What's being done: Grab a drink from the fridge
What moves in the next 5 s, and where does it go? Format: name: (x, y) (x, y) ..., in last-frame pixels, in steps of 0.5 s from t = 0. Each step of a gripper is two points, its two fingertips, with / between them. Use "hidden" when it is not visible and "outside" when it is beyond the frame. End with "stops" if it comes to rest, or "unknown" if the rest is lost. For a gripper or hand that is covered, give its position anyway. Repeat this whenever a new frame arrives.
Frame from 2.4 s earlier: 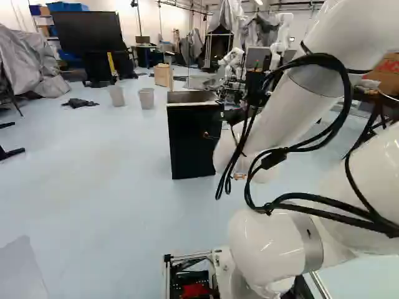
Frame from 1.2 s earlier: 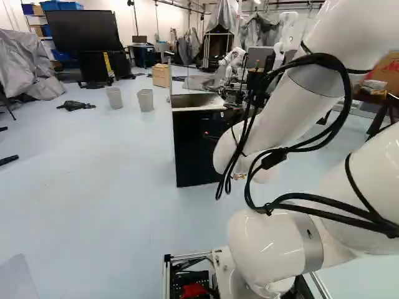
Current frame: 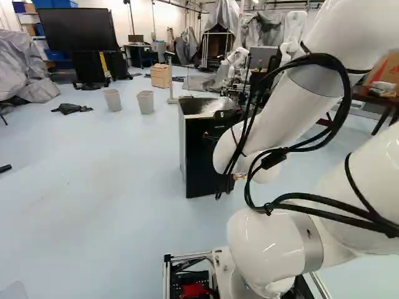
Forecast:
black mini fridge door: (214, 155) (220, 159) (225, 161) stops
robot's right gripper: (206, 134)/(233, 133) (206, 134)/(233, 133) (206, 134)/(233, 133) (206, 134)/(233, 133) (203, 134)/(230, 132) (199, 131)/(225, 131) (197, 129)/(223, 132) (195, 127)/(222, 132) (194, 124)/(219, 131) (190, 123)/(214, 131) (187, 125)/(210, 135)

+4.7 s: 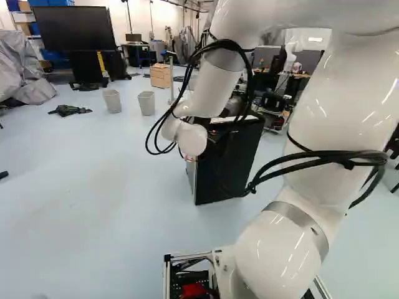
robot's right gripper: (189, 123)/(213, 132) (186, 127)/(209, 138) (185, 132)/(207, 143) (187, 132)/(207, 144) (188, 129)/(207, 142) (193, 127)/(211, 142) (195, 126)/(212, 140) (194, 126)/(212, 139) (194, 127)/(212, 138) (197, 126)/(215, 138) (198, 126)/(216, 138)

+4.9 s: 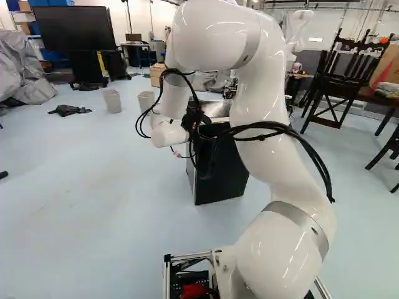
robot's right gripper: (198, 126)/(216, 138) (201, 129)/(220, 141) (202, 131)/(222, 143) (199, 132)/(219, 143) (192, 133)/(213, 144) (184, 133)/(206, 143) (184, 129)/(204, 140) (186, 126)/(205, 137) (192, 125)/(210, 137) (198, 125)/(216, 137) (202, 126)/(220, 138)

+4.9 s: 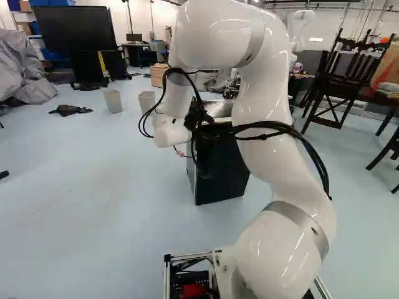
black mini fridge door: (225, 161) (228, 169) (229, 172) (230, 173) (230, 173) (230, 173) (230, 173) (230, 174) (231, 175) (234, 178) (239, 181)
robot's right gripper: (202, 125)/(220, 137) (203, 128)/(222, 140) (203, 133)/(224, 144) (204, 138)/(227, 148) (204, 138)/(227, 148) (205, 138)/(228, 149) (209, 139)/(232, 151) (213, 139)/(235, 152) (219, 141)/(242, 155) (223, 146)/(248, 159) (233, 150)/(259, 164)

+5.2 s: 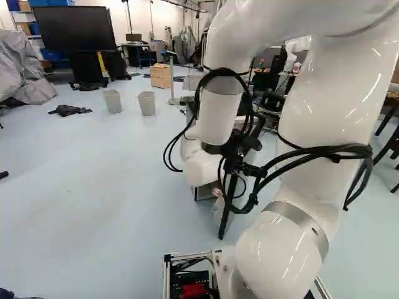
black mini fridge door: (241, 182) (247, 185) (256, 188) (265, 188) (273, 187) (278, 185) (282, 183) (286, 180) stops
robot's right gripper: (238, 152)/(265, 167) (250, 156)/(278, 173) (264, 160)/(292, 179) (279, 163)/(306, 186) (293, 164)/(318, 189) (302, 163)/(324, 188) (311, 162)/(330, 187) (320, 161)/(336, 186) (328, 160)/(341, 185) (322, 161)/(340, 186) (305, 155)/(332, 176)

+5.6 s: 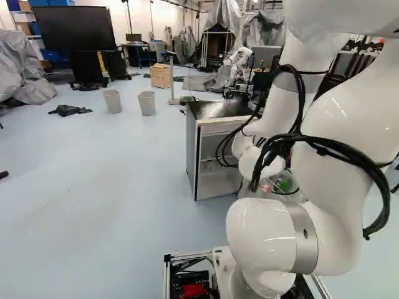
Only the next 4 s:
robot's right gripper: (281, 150)/(313, 166) (256, 145)/(287, 154) (239, 142)/(269, 145) (226, 144)/(253, 143) (220, 147)/(246, 145) (220, 146)/(246, 145) (224, 144)/(250, 144) (235, 142)/(261, 145) (245, 142)/(272, 148)

